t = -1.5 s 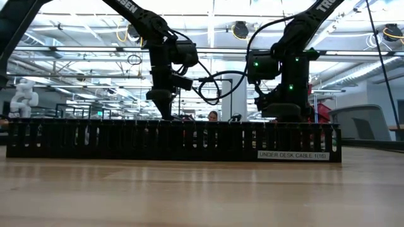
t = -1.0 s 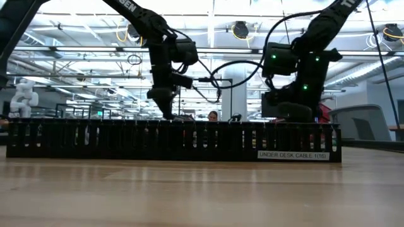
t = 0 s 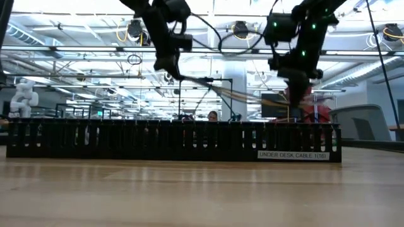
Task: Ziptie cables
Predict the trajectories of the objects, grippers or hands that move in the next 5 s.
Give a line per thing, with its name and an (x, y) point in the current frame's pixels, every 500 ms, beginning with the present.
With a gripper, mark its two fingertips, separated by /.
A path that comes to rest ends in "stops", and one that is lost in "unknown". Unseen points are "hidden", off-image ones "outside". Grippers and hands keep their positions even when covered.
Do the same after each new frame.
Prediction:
multicolored cable bundle with black tie: (243, 96) (251, 60) (259, 23) (288, 17) (308, 15) (319, 31) (345, 42) (351, 47) (333, 55) (334, 49) (324, 45)
robot's left gripper: (173, 77)/(173, 78) (167, 29)/(167, 29) outside outside outside outside outside outside (253, 14)/(253, 12) outside outside
robot's right gripper: (297, 111)/(297, 111) (291, 69)/(291, 69) (294, 49)/(294, 49) (325, 38)/(325, 38) (347, 37)/(347, 37) (373, 44)/(373, 44) outside outside outside (398, 74)/(398, 74) (378, 85)/(378, 85)

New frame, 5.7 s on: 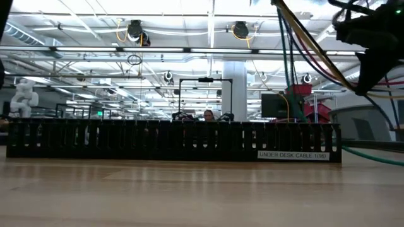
multicolored cable bundle with black tie: (311, 47) (312, 52) (294, 74) (279, 90) (270, 82) (253, 83) (251, 82) (250, 82) (249, 81) stops
robot's left gripper: outside outside (230, 14)/(230, 13) (222, 19)/(221, 17) (212, 11)/(211, 10) (204, 17)/(204, 16) (209, 15)/(208, 14) (206, 12)/(206, 12) (205, 13)/(205, 12) (205, 13)/(205, 12) (203, 17)/(202, 16)
robot's right gripper: (360, 95)/(360, 95) (369, 81)/(369, 81) (358, 79)/(361, 79) (325, 82)/(337, 86) (274, 76)/(285, 86) (256, 50)/(262, 65) (243, 67)/(249, 80) (244, 68)/(250, 75) (249, 59)/(255, 66) (236, 54)/(243, 65) (240, 52)/(247, 64)

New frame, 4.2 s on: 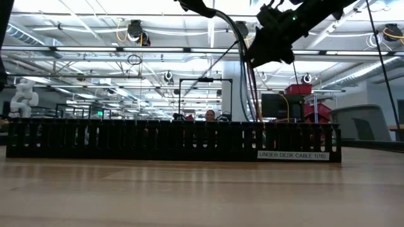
multicolored cable bundle with black tie: (248, 81) (247, 81) (245, 81) (244, 81) (241, 81) (235, 66) (235, 48) (237, 32) (240, 18) (240, 16) (241, 21)
robot's left gripper: (206, 13)/(205, 12) (204, 15)/(204, 14) (203, 17)/(202, 16) (203, 17)/(202, 16) (203, 18)/(203, 17) (204, 3)/(204, 3) outside outside outside outside outside
robot's right gripper: (243, 62)/(250, 68) (244, 55)/(249, 68) (235, 56)/(242, 67) (226, 58)/(233, 68) (227, 66)/(230, 70) (222, 75)/(226, 79) (220, 70)/(223, 74) (215, 60)/(219, 65) (215, 61)/(219, 66) (217, 63)/(218, 64) (226, 79)/(226, 79)

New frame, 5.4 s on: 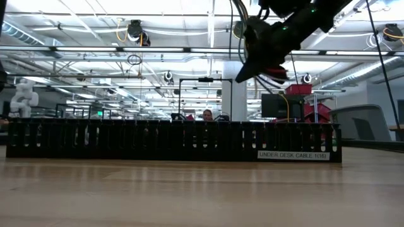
multicolored cable bundle with black tie: (242, 22) (247, 33) (243, 52) (243, 53) (240, 67) (236, 89) (235, 99) (235, 120) (235, 127) (235, 131) (237, 137)
black slotted cable tray: (174, 141) (174, 141) (174, 141) (174, 141) (174, 141) (174, 141) (170, 140) (166, 140) (163, 140) stops
robot's left gripper: outside (166, 0)/outside (137, 26)/(137, 24) (112, 33)/(111, 32) (94, 49)/(92, 48) (74, 84)/(72, 83) (76, 86)/(75, 85) (66, 94)/(60, 91) (62, 91)/(54, 87) (64, 92)/(47, 84) (84, 54)/(67, 38)
robot's right gripper: (234, 81)/(234, 81) (271, 73)/(271, 73) (288, 62)/(288, 62) (316, 57)/(316, 57) (329, 83)/(329, 83) (331, 106)/(331, 106) (343, 132)/(343, 132) (368, 138)/(367, 139) (358, 128)/(358, 128) (368, 127)/(364, 133) (363, 127)/(357, 129)

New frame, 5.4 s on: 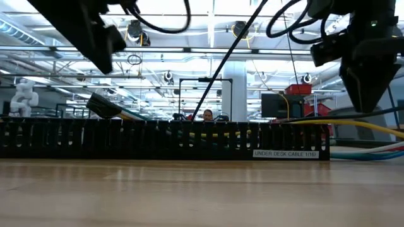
multicolored cable bundle with black tie: (237, 137) (237, 137) (237, 137) (239, 135) (232, 135) (227, 136) (227, 137) (227, 137) (227, 137) (224, 137) (220, 137)
black slotted cable tray: (162, 140) (163, 140) (163, 140) (166, 140) (157, 140) (148, 139) (148, 139) (148, 139) (148, 139) (153, 139) (163, 139)
robot's left gripper: (109, 69)/(94, 54) (112, 94)/(103, 82) (113, 113)/(105, 107) (108, 121)/(106, 119) (95, 109)/(94, 109) (82, 116)/(81, 116) (80, 117)/(79, 117) (80, 117)/(79, 117) (80, 117)/(79, 117) (80, 117)/(78, 117) (69, 118)/(67, 118)
robot's right gripper: (363, 115)/(359, 113) (366, 110)/(361, 109) (366, 110)/(360, 109) (365, 110)/(359, 108) (364, 110)/(359, 108) (318, 90)/(317, 99) (289, 121)/(291, 127) (277, 126)/(279, 130) (277, 149)/(279, 150) (284, 152)/(284, 152) (294, 155)/(294, 155)

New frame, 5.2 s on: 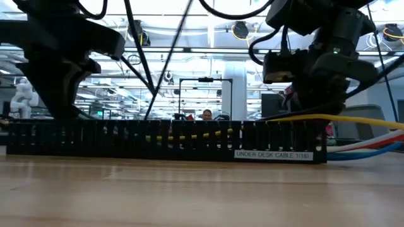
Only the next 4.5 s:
multicolored cable bundle with black tie: (218, 137) (215, 139) (210, 143) (207, 144) (206, 144) stops
black slotted cable tray: (167, 139) (175, 140) (172, 140) (169, 141) (167, 141) (166, 141) stops
robot's left gripper: (64, 118)/(62, 119) (57, 118)/(54, 119) (42, 118)/(39, 118) (48, 118)/(37, 118) (52, 119)/(35, 118) (73, 97)/(44, 93) (97, 92)/(76, 92) (103, 93)/(84, 94) (117, 106)/(100, 109) (118, 111)/(104, 114)
robot's right gripper: (300, 156)/(300, 156) (313, 159)/(313, 159) (317, 160)/(317, 160) (315, 160)/(315, 160) (314, 159)/(314, 159) (313, 157)/(312, 157) (312, 129)/(310, 129) (300, 126)/(297, 131) (302, 23)/(301, 42) (362, 33)/(380, 57)

